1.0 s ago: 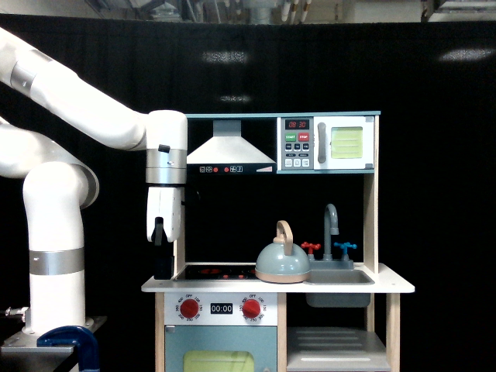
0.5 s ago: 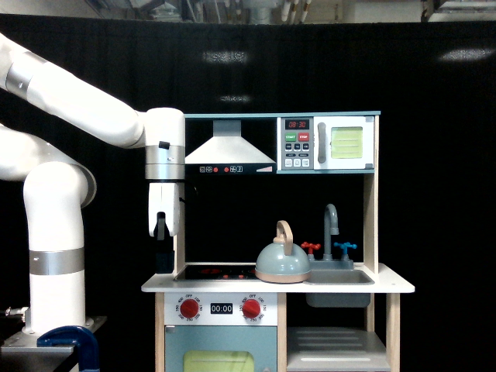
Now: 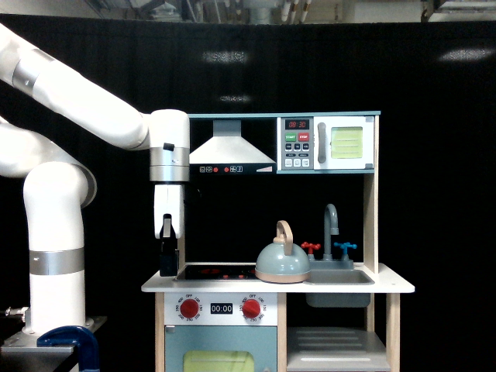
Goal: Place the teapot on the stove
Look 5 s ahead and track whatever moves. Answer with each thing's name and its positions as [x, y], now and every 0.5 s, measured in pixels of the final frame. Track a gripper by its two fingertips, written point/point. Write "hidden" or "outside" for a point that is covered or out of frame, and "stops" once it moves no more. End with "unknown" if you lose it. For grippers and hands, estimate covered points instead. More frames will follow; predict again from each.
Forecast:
gripper: [172, 264]/[173, 270] [189, 257]/[208, 262] [223, 239]/[257, 240] [257, 228]/[299, 229] [268, 228]/[308, 229] [273, 227]/[312, 229] [271, 229]/[310, 231] [269, 231]/[307, 233] [270, 234]/[307, 235] [286, 235]/[292, 236] [288, 238]/[288, 238]

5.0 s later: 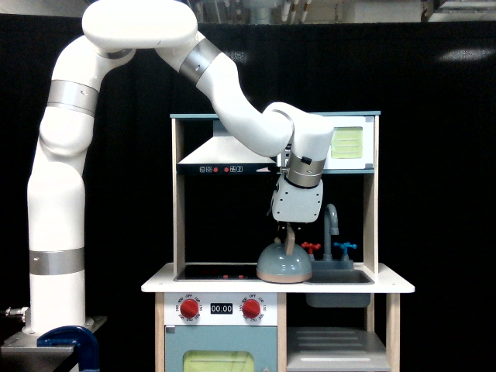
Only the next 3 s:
blue-gray teapot: [284, 257] [274, 247] [228, 238] [210, 251] stops
gripper: [288, 238]/[288, 238] [274, 227]/[274, 227] [233, 224]/[233, 224] [215, 232]/[215, 232] [212, 235]/[212, 235] [198, 230]/[226, 231] [192, 211]/[228, 213]

